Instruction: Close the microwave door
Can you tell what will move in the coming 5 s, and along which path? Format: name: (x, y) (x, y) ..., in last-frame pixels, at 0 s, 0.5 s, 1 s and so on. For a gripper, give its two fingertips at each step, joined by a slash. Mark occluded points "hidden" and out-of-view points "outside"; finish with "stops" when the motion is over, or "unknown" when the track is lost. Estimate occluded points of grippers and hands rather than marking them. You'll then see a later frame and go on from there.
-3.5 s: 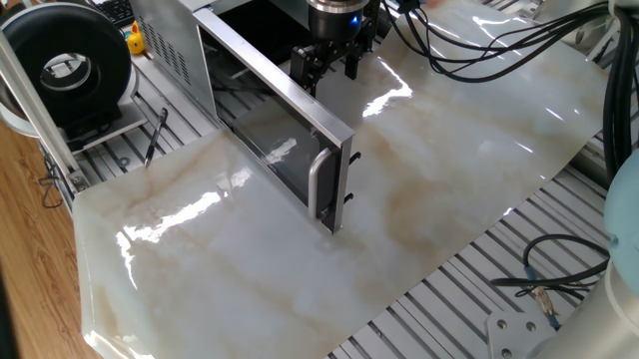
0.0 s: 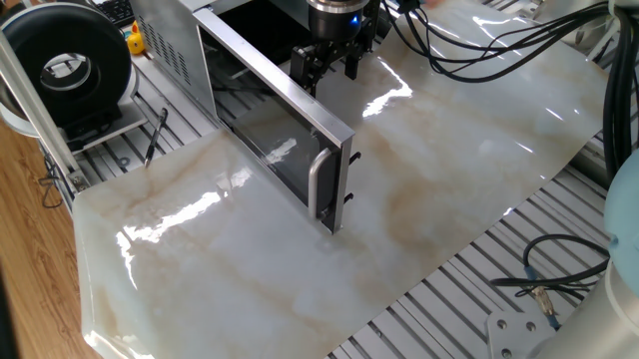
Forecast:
gripper: (308, 97)/(347, 76) (308, 97)/(347, 76) (308, 97)/(347, 76) (322, 91)/(323, 91) (309, 87)/(309, 86) (313, 87)/(314, 87) (321, 87)/(321, 87) (333, 87)/(333, 86) (343, 81)/(344, 79) (352, 74)/(353, 73) (350, 66)/(351, 64)

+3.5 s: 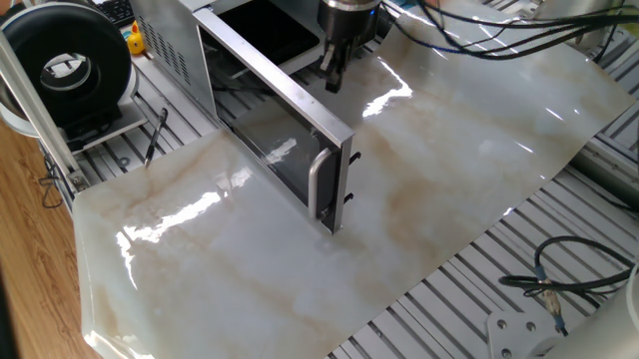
gripper: (330, 87)/(330, 87) (343, 81)/(344, 80) (351, 76)/(353, 74) (351, 66)/(352, 65) (323, 71)/(324, 69) (307, 79)/(307, 79) (284, 93)/(284, 93) (272, 101)/(272, 101) (269, 102)/(270, 101) (275, 97)/(275, 97) (282, 92)/(282, 91)

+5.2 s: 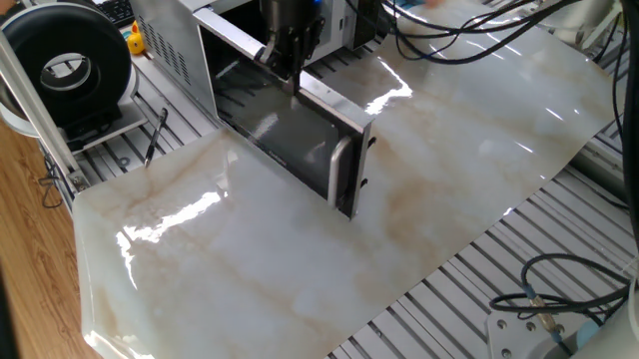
microwave door: (283, 116) (286, 113) (290, 110) (294, 106) (297, 102) (303, 93) (305, 87) (306, 84) (306, 79) (306, 74) (307, 70)
gripper: (289, 87)/(290, 86) (300, 82)/(300, 82) (307, 82)/(308, 81) (306, 81)/(306, 80) (312, 74)/(313, 74) (326, 59)/(326, 59) (327, 56)/(328, 55) (331, 51)/(331, 51) (335, 42)/(335, 42) (336, 38)/(336, 38) (337, 36)/(337, 36)

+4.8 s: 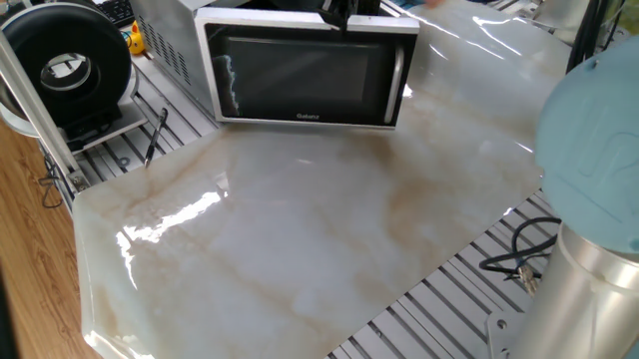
microwave door: (307, 71) (306, 68) (306, 62) (303, 58) (303, 57) (300, 52) stops
gripper: (336, 37)/(336, 37) (338, 31)/(339, 31) (341, 18)/(342, 17) (342, 13)/(343, 13) (343, 11)/(344, 10) (341, 4)/(341, 4) (337, 7)/outside (334, 7)/outside (336, 4)/outside outside outside

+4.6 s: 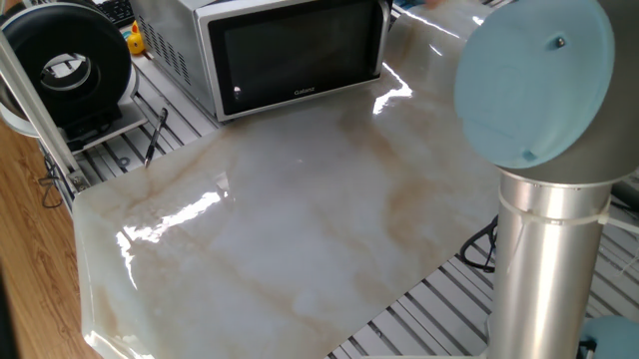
gripper: outside outside outside outside outside outside (331, 6)/(332, 5) (330, 14)/(330, 14) (333, 18)/(333, 18) (336, 22)/(337, 22) (332, 27)/(332, 27)

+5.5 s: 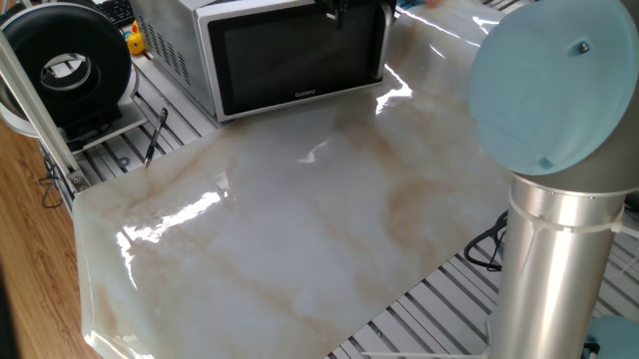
gripper: (332, 27)/(332, 27) (332, 29)/(332, 29) (332, 36)/(333, 36) (331, 47)/(331, 46) (331, 53)/(332, 53) (330, 54)/(330, 53) (331, 54)/(331, 53) (330, 56)/(330, 56) (328, 59)/(328, 59) stops

